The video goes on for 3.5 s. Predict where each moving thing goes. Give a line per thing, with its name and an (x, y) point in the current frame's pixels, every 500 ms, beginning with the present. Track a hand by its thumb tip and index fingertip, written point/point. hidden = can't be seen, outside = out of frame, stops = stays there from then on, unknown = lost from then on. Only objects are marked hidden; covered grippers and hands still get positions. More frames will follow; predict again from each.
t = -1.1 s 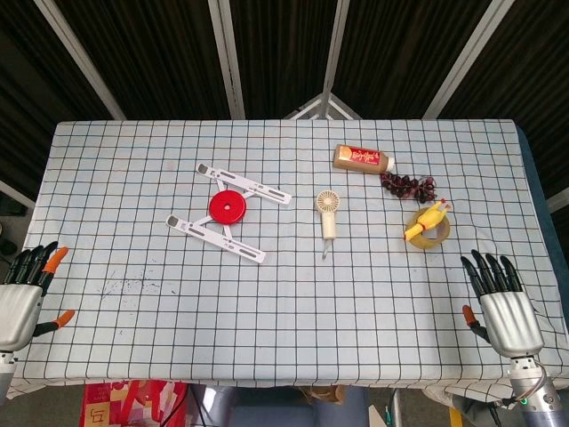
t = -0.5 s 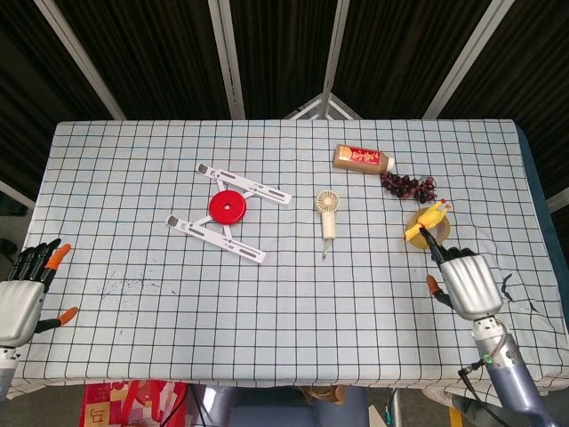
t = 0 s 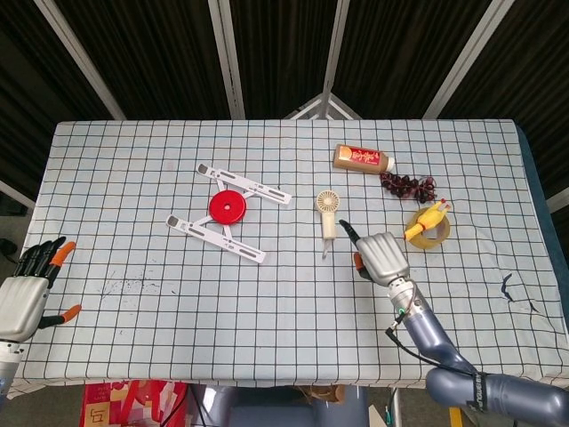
right robot hand: (357, 254)/(341, 222) (341, 248)/(329, 217) (339, 245)/(329, 215) (339, 243)/(330, 213) (338, 244)/(329, 213) (338, 246)/(329, 214) (335, 239)/(325, 207) (368, 241)/(357, 205)

